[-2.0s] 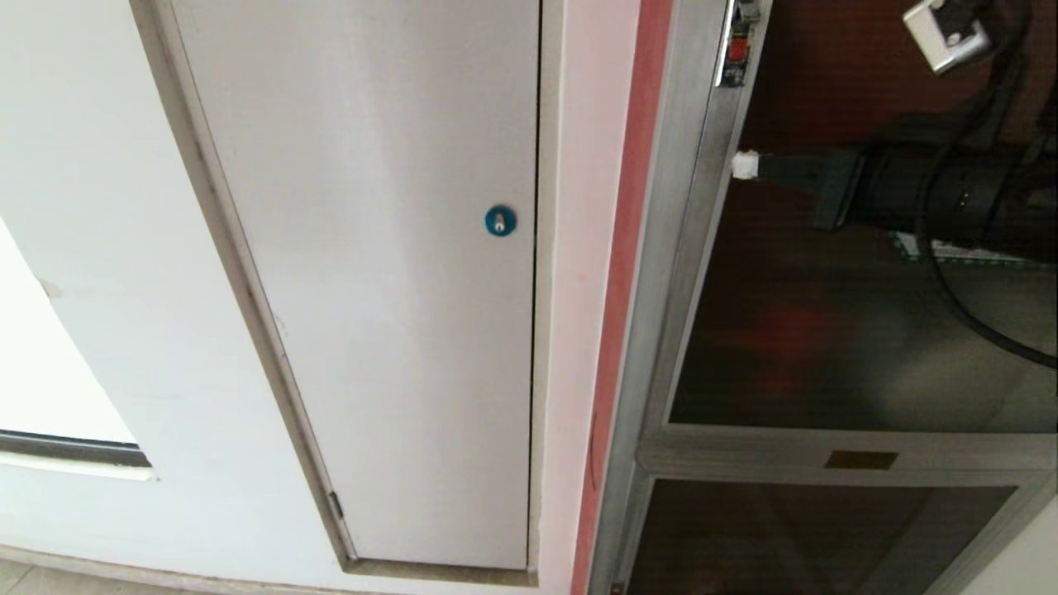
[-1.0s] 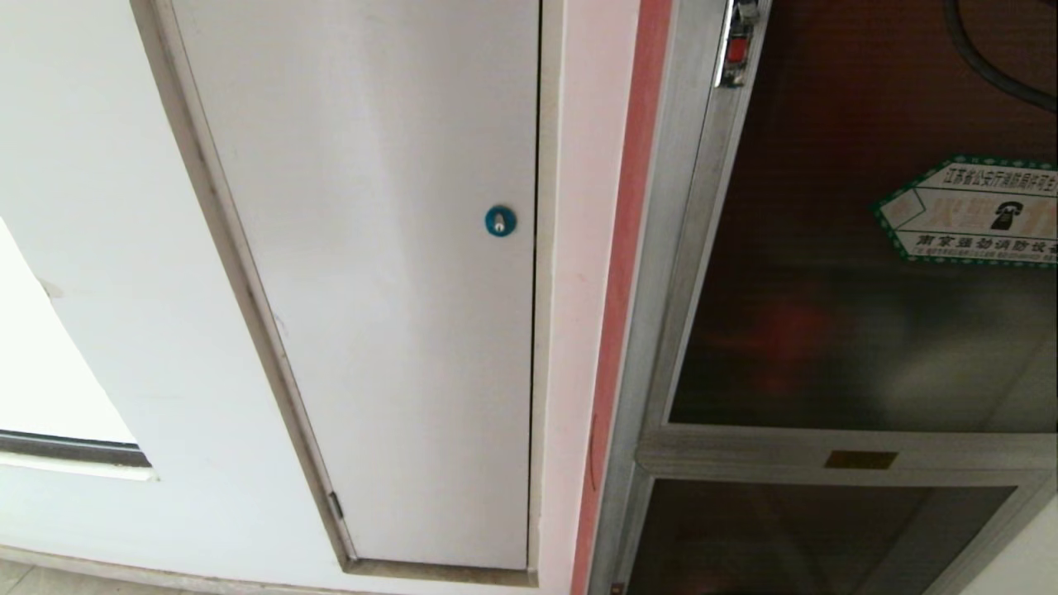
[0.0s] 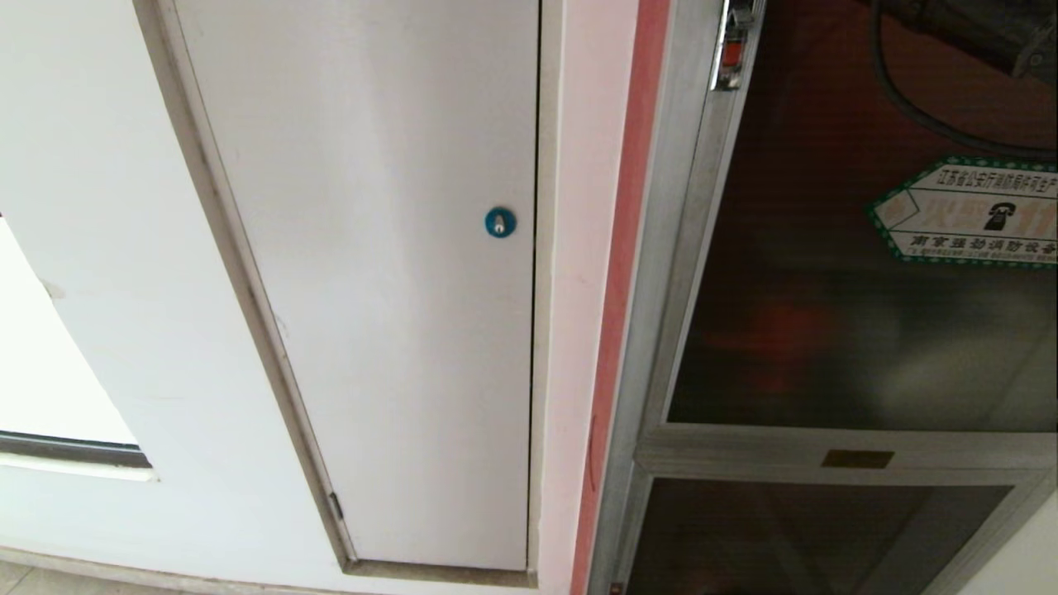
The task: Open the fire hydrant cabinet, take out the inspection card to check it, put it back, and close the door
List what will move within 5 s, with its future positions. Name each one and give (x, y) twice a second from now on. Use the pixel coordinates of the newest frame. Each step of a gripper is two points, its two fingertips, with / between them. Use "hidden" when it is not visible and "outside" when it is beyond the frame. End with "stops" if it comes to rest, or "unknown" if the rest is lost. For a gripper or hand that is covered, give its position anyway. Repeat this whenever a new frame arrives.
black gripper with white tips: outside outside outside (769, 0)/(769, 3) (761, 17)/(760, 23) (752, 34)/(751, 44) outside outside outside (734, 7)/(734, 17) (734, 15)/(733, 25)

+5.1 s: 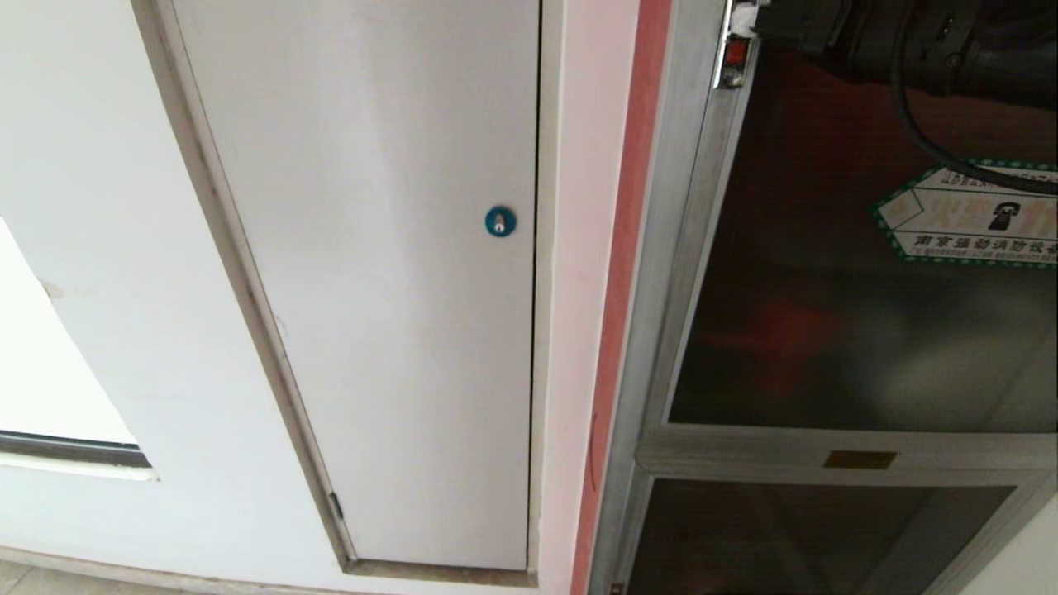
black gripper with white tips: (734, 17)/(732, 26) (729, 43)/(729, 51) (734, 61)/(732, 69) (774, 3)/(772, 12) outside (746, 2)/(745, 9) (740, 9)/(738, 19) (733, 19)/(731, 29) (729, 28)/(727, 37) (732, 33)/(731, 43) (751, 31)/(749, 41)

